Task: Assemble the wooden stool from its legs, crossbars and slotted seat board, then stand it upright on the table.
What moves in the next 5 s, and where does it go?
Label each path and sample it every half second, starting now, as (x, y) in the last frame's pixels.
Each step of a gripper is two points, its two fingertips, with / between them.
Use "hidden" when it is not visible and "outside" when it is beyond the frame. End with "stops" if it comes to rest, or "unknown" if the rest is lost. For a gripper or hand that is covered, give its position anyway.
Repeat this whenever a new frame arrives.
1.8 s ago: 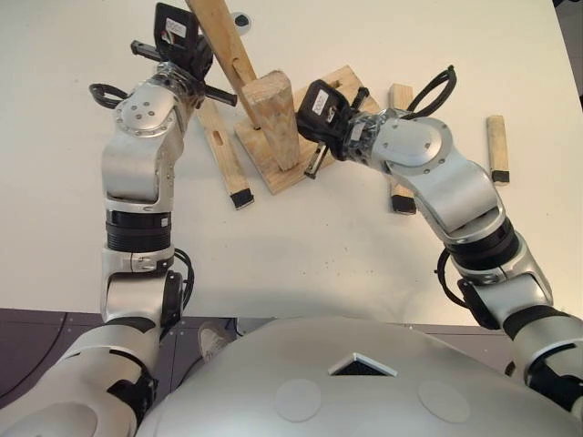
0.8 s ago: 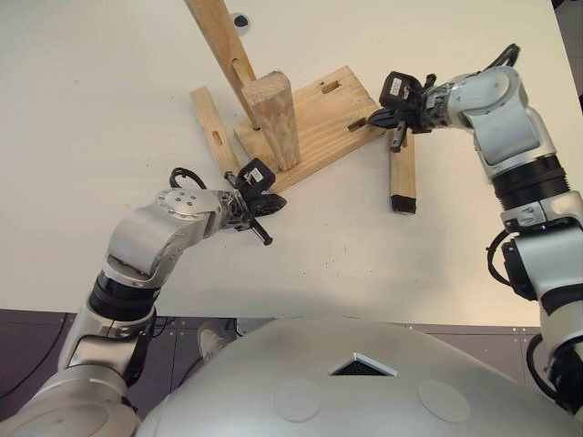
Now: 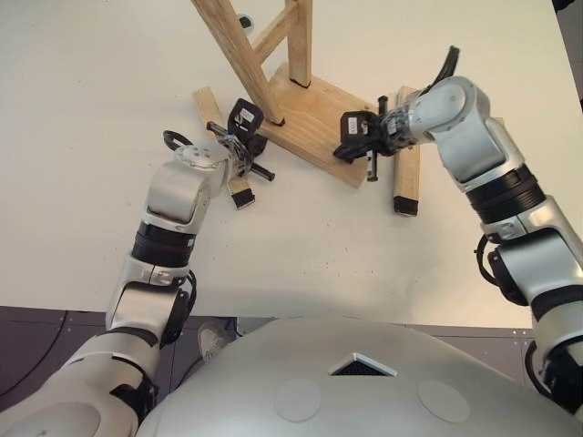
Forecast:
slotted wooden seat board: (321, 125) (328, 134) (326, 136) (321, 138) stops
H-shaped wooden leg frame: (271, 36) (308, 28) (311, 26) (318, 26) stops
left gripper: (262, 135)/(266, 137) (271, 119)/(274, 122) (265, 115)/(270, 118) (222, 76)/(228, 77) (170, 69)/(177, 69) (122, 79)/(128, 78) (100, 79)/(106, 78) (105, 84)/(111, 83) outside outside outside
right gripper: (333, 154)/(334, 150) (307, 141)/(308, 138) (355, 135)/(355, 131) (428, 62)/(445, 55) (476, 67)/(511, 55) (484, 134)/(530, 120) (483, 163)/(528, 153) (500, 149)/(546, 141) outside outside outside

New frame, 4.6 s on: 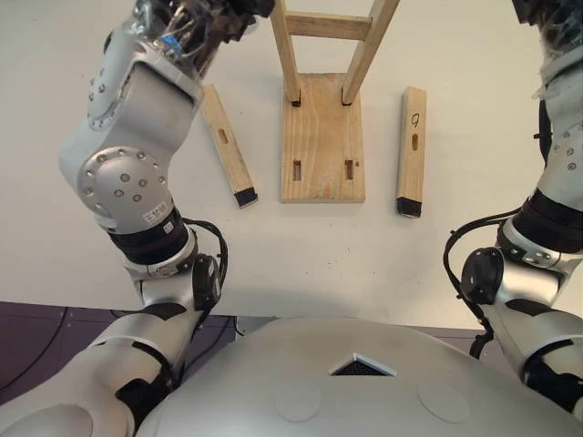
short wooden crossbar with black tip: hidden hidden hidden hidden hidden (154, 101) (164, 93) (173, 86) (183, 103) (187, 106) (183, 110)
left gripper: outside outside outside outside outside (123, 72)/(132, 70) (134, 65)/(143, 62) (146, 57)/(154, 54) (156, 77)/(163, 74) (162, 83)/(171, 78) (166, 99)/(178, 93)

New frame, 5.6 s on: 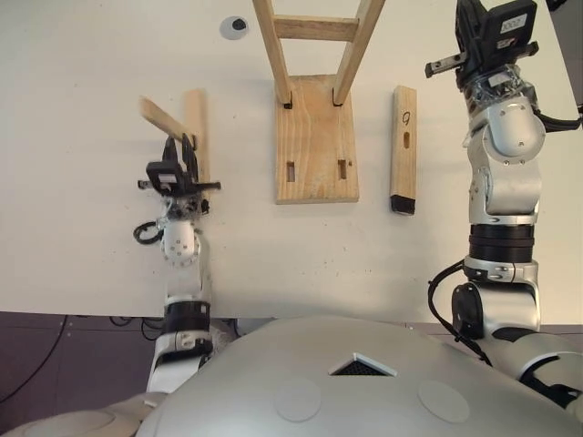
wooden leg with black tip: (196, 150) (187, 155) (184, 155) (185, 137) (140, 37) hidden hidden (279, 2) hidden (326, 5) (332, 9)
short wooden crossbar with black tip: (168, 122) (160, 129) (150, 131) (146, 134) hidden hidden hidden hidden hidden hidden hidden
left gripper: (170, 137)/(185, 134) (171, 158)/(198, 156) (173, 176)/(202, 177) (172, 168)/(194, 169) (125, 45)/(156, 45) outside outside (273, 0)/(314, 0) (255, 0)/(327, 0) outside outside
right gripper: (461, 0)/(469, 0) (491, 23)/(497, 22) (491, 40)/(498, 39) (484, 46)/(491, 46) (486, 9)/(524, 9) outside outside outside outside outside outside

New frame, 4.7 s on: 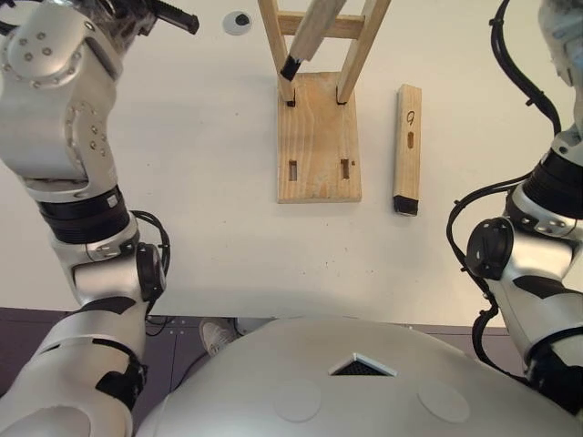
wooden leg with black tip: (326, 5) (336, 12) (344, 18) (352, 18) (374, 30) (406, 56) (430, 79) (419, 85) (409, 92) (391, 118) (388, 128)
short wooden crossbar with black tip: hidden hidden (303, 1) (318, 1) (336, 15) (353, 37) (364, 59) (351, 74) (338, 90) (320, 124) (317, 134)
left gripper: outside outside outside outside outside outside (143, 10)/(150, 14) (154, 40)/(159, 44) (164, 70)/(169, 74) (161, 85)/(166, 89) (157, 85)/(163, 88)
right gripper: outside outside outside outside outside outside (458, 25)/(463, 6) (437, 47)/(440, 24) (415, 70)/(416, 41) (387, 117)/(390, 81) (372, 173)/(380, 137)

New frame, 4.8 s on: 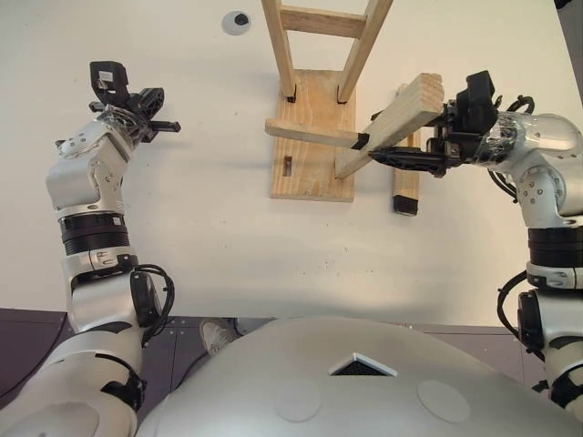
wooden leg marked 9: (407, 150) (407, 150) (407, 150) (422, 151) (430, 140) hidden (393, 3) (351, 10) (329, 13) (321, 12) (287, 1)
left gripper: (159, 88)/(164, 91) (155, 81)/(161, 84) (169, 112)/(174, 112) (150, 89)/(156, 88) (88, 0)/(99, 0) outside outside outside outside outside outside
right gripper: (368, 154)/(372, 117) (377, 202)/(393, 168) (395, 154)/(435, 145) (406, 168)/(435, 155) (423, 158)/(447, 145) outside outside outside (312, 13)/(322, 1) (324, 35)/(336, 2) (399, 0)/(401, 0)

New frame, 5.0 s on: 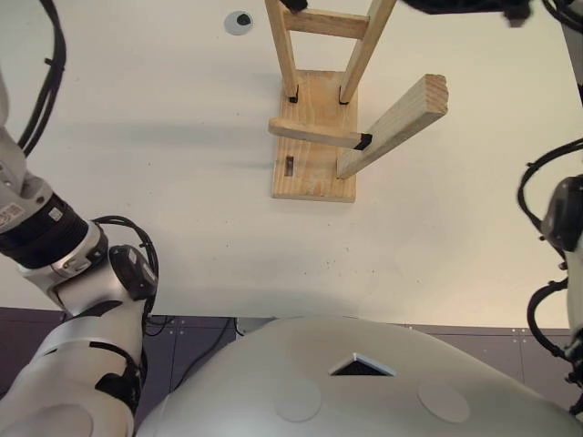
wooden leg with black tip: (388, 128) (388, 128) (388, 125) (387, 125) (387, 126) (387, 127) (386, 127) (385, 129) (384, 130) (382, 132) (377, 135)
wooden leg marked 9: (287, 1) (187, 7) (205, 60) (221, 88) (226, 97) (225, 97) (224, 96) (228, 103) (234, 110) (248, 123) (249, 123)
short wooden crossbar with black tip: (317, 134) (317, 134) (317, 134) (316, 135) (315, 136) (315, 137) (315, 138) (314, 140) (314, 140) (312, 144) (308, 145)
left gripper: outside outside (153, 23)/(177, 15) (163, 34)/(191, 39) (173, 42)/(201, 60) (174, 42)/(202, 63) (173, 40)/(201, 62) (184, 50)/(211, 85) (198, 58)/(225, 103) (224, 79)/(245, 124) (254, 96)/(266, 141)
right gripper: (399, 0)/(401, 0) (418, 111)/(406, 57) (404, 116)/(396, 76) (399, 118)/(392, 80) (398, 121)/(392, 82) (398, 122)/(391, 83) (397, 123)/(391, 84) (395, 126)/(389, 87) (393, 127)/(388, 88) (388, 132)/(384, 91) (349, 153)/(347, 106)

